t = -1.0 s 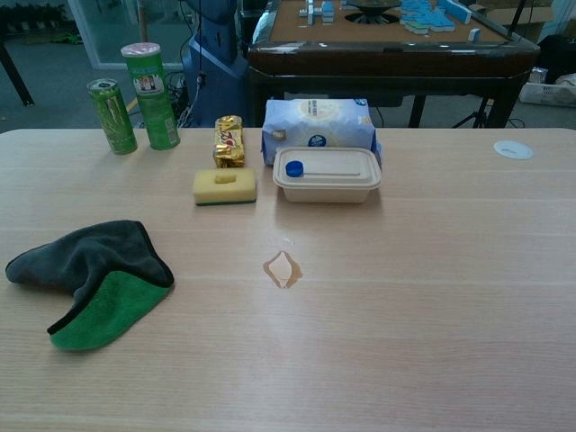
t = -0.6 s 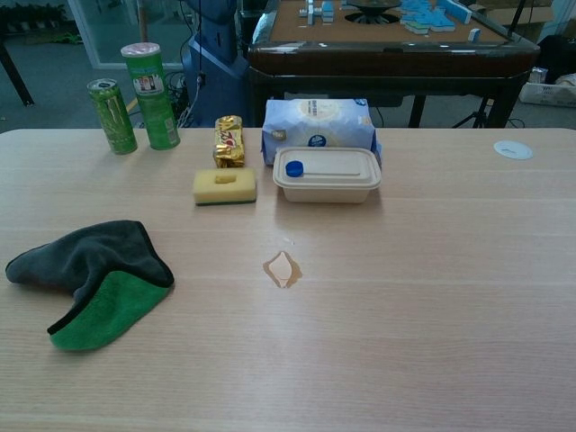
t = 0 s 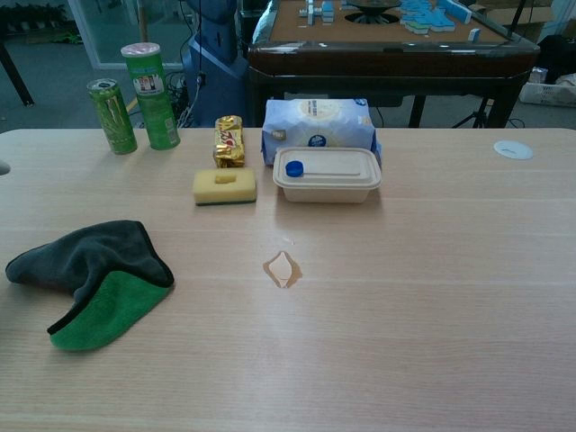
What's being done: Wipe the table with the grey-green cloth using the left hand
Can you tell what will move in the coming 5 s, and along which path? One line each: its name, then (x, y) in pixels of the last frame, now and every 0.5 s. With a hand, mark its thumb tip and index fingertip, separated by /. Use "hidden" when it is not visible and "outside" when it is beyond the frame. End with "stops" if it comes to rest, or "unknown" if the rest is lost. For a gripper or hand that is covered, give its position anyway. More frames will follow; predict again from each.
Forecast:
grey-green cloth: (95, 279) (95, 279) (95, 280) (95, 282) (87, 298) (131, 257) (208, 256) (249, 267) (236, 261) (224, 253) (248, 283)
left robot hand: (0, 268)/(9, 168) (52, 291)/(95, 200) (87, 296)/(121, 216) (92, 297)/(119, 235) (104, 294)/(107, 259) (152, 252)/(144, 218) (226, 254)/(222, 219) (265, 268)/(263, 235) (244, 260)/(249, 233) (231, 256)/(242, 230) (261, 291)/(273, 259)

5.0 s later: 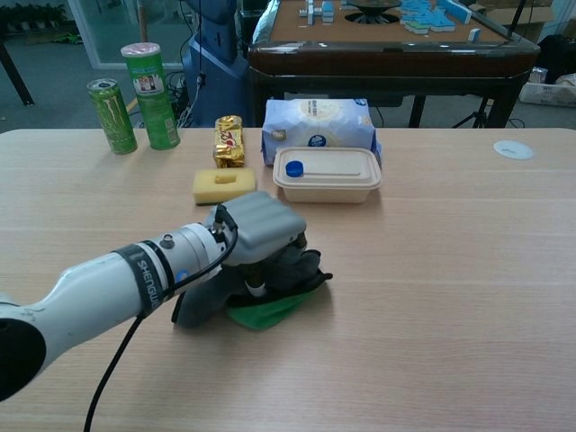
grey-green cloth: (251, 286) (260, 300) (216, 253) (216, 257) (237, 282) (206, 245) (163, 202) (173, 222) stops
left robot hand: (264, 294)/(275, 262) (264, 298)/(275, 268) (218, 251)/(230, 227) (220, 260)/(232, 235) (244, 286)/(254, 256) (213, 242)/(213, 209) (169, 200)/(168, 166) (168, 221)/(182, 172) (147, 201)/(175, 132) (58, 188)/(80, 99) outside

